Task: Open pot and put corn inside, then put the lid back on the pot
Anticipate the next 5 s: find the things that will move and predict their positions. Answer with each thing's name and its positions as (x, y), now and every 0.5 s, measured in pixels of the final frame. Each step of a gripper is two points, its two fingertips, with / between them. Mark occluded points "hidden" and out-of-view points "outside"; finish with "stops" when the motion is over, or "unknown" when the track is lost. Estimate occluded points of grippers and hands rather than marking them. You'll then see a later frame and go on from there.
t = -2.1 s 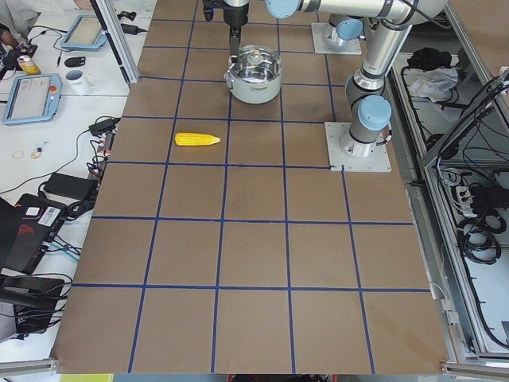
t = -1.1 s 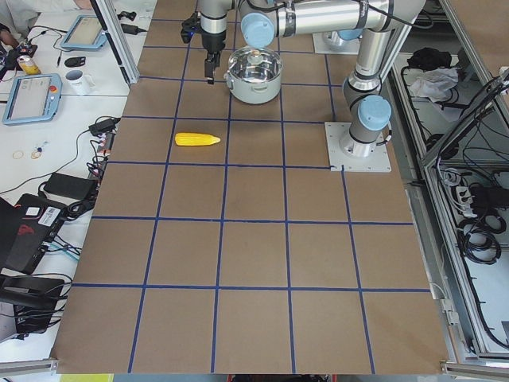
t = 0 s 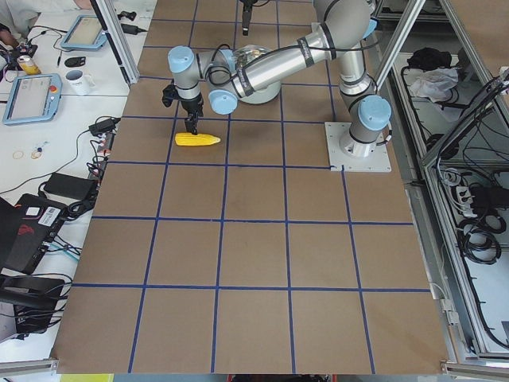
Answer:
yellow corn cob: (196, 139) (196, 139) (197, 137) (199, 130) (201, 122) (205, 114) (210, 106) (213, 100) (219, 85) (229, 61) (249, 51)
glass pot lid with knob: (254, 62) (254, 62) (254, 62) (254, 62) (254, 62) (254, 62) (254, 62) (253, 55) (252, 51) hidden hidden
robot's left gripper: (196, 136)/(200, 119) (199, 144)/(202, 128) (200, 151)/(202, 134) (203, 146)/(203, 138) (205, 134)/(205, 126) (210, 121)/(210, 115) (216, 112)/(216, 106) (220, 108)/(219, 102) (224, 96)/(223, 90) (234, 68)/(233, 62) (253, 57)/(253, 52)
robot's right gripper: (243, 36)/(245, 24) (250, 54)/(253, 41) (252, 58)/(254, 46) (253, 60)/(255, 47) (253, 61)/(254, 48) (254, 61)/(254, 52) (254, 60)/(254, 54) (252, 58)/(252, 52) (244, 34)/(244, 28) outside outside

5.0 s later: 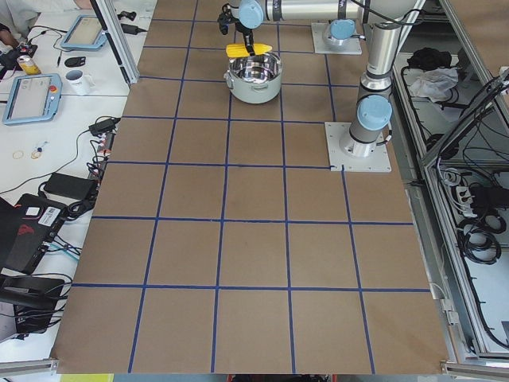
yellow corn cob: (248, 50) (254, 59) (256, 65) (256, 72) (257, 77) stops
glass pot lid with knob: hidden hidden hidden hidden hidden hidden hidden (254, 51) (254, 57) (255, 62) (255, 62)
robot's left gripper: (252, 57)/(252, 52) (260, 66)/(259, 61) (259, 69)/(259, 64) (260, 70)/(258, 58) (247, 67)/(245, 53) (224, 79)/(226, 64) (216, 94)/(218, 79) (225, 81)/(225, 65) (231, 74)/(232, 58) stops
robot's right gripper: outside outside outside outside outside outside (246, 21)/(246, 15) (251, 47)/(251, 40) (252, 56)/(252, 50) stops

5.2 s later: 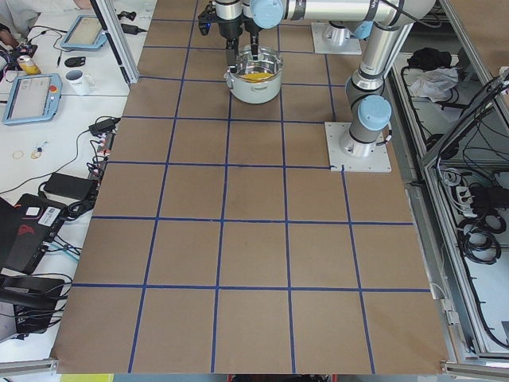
robot's right gripper: (254, 59)/(254, 53) (254, 60)/(254, 53) (254, 60)/(254, 54) (252, 59)/(252, 52) (249, 58)/(249, 50) (238, 29)/(237, 17) outside outside stops

